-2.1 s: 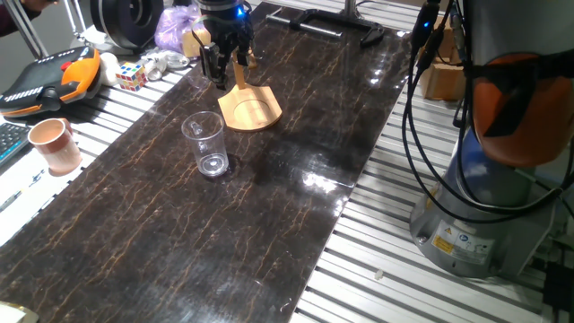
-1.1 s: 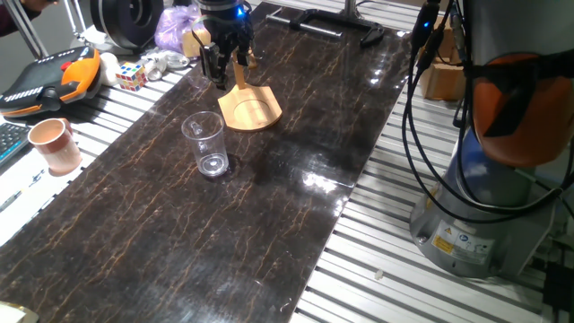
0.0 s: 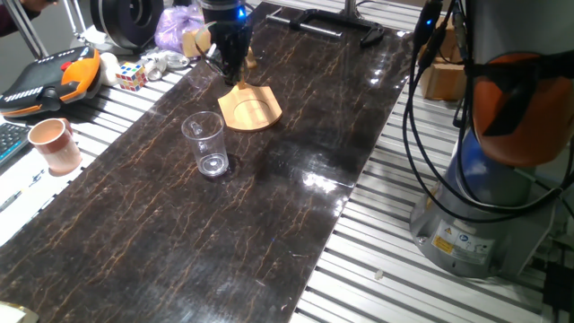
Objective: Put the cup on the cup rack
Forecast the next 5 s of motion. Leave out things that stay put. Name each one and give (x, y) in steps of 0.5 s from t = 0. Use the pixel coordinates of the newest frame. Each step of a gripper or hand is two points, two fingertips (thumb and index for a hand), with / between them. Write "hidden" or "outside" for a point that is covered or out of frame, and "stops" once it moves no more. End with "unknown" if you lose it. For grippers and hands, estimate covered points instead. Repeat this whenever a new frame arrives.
gripper: (232, 86)/(236, 81) (233, 90)/(233, 89) (221, 96)/(221, 96) (208, 101)/(208, 101) (202, 104)/(202, 104) (200, 108)/(200, 108) (195, 111)/(196, 111) (193, 113)/(193, 113) (193, 115)/(193, 115) stops

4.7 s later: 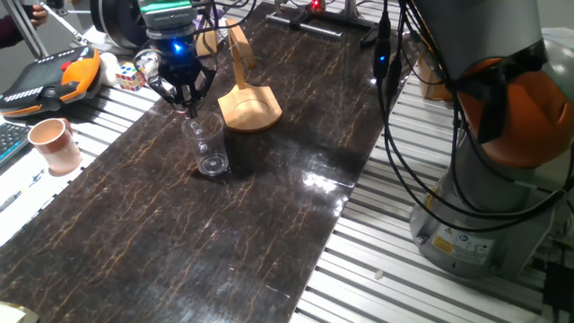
gripper: (191, 117)/(191, 117) (185, 119)/(194, 117) (181, 121)/(197, 117) (179, 122)/(195, 117) (178, 124)/(194, 120) (177, 128)/(193, 124) (178, 129)/(193, 125) (178, 133)/(193, 129) (179, 134)/(193, 130) stops

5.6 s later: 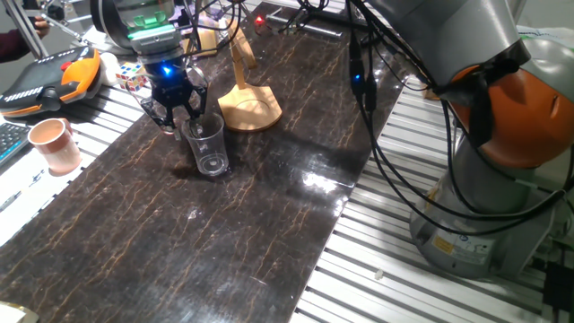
clear plastic cup: (207, 144) (207, 144) (209, 144) (207, 139) (204, 132) (205, 122) (206, 106) (207, 98) (208, 92) (210, 88) (214, 86)
human hand: (41, 22)/(48, 20) (41, 22)/(48, 20) (41, 22)/(48, 20) (40, 20)/(48, 18) (39, 17)/(47, 15) (39, 13)/(46, 11) (39, 8)/(46, 5) (39, 5)/(46, 3) (41, 3)/(47, 2) (41, 2)/(48, 1) outside
gripper: (180, 139)/(193, 135) (181, 139)/(193, 136) (183, 140)/(192, 137) (186, 138)/(189, 137) (185, 129)/(187, 128) (185, 117)/(187, 117) (187, 101)/(189, 100) (189, 91)/(191, 91) (190, 90)/(191, 90) (191, 84)/(193, 84) (192, 82)/(193, 82)

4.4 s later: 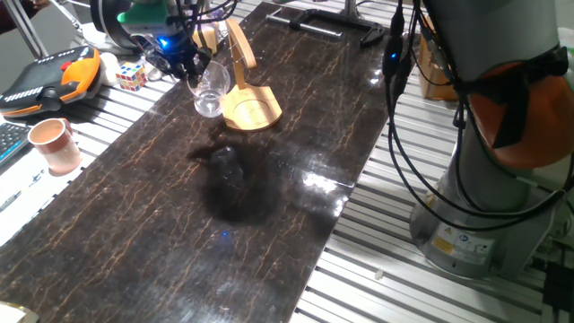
clear plastic cup: (209, 89) (213, 86) (217, 84) (222, 81) (226, 78) (231, 80) (234, 81) (236, 82) stops
gripper: (191, 84)/(192, 84) (191, 83)/(193, 83) (198, 79)/(199, 79) (203, 75)/(205, 75) (207, 73)/(208, 73) (212, 74)/(214, 74) (216, 75)/(218, 75) stops

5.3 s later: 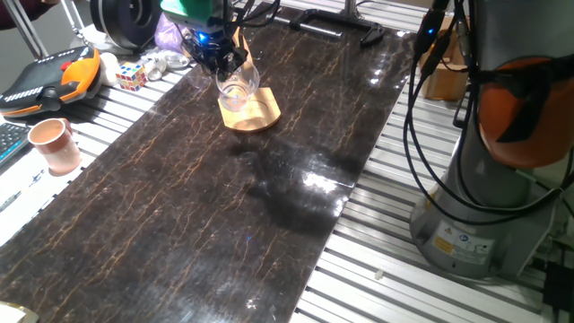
clear plastic cup: (237, 85) (237, 88) (236, 91) (240, 92) (245, 91) (246, 91) stops
gripper: (220, 78)/(221, 79) (220, 78)/(222, 79) (218, 77)/(226, 80) (212, 74)/(231, 79) (212, 73)/(231, 77) (213, 80)/(214, 80) (214, 89)/(214, 89) (216, 98)/(216, 98) (219, 100)/(220, 100) (222, 103)/(222, 103) (224, 106)/(224, 106)

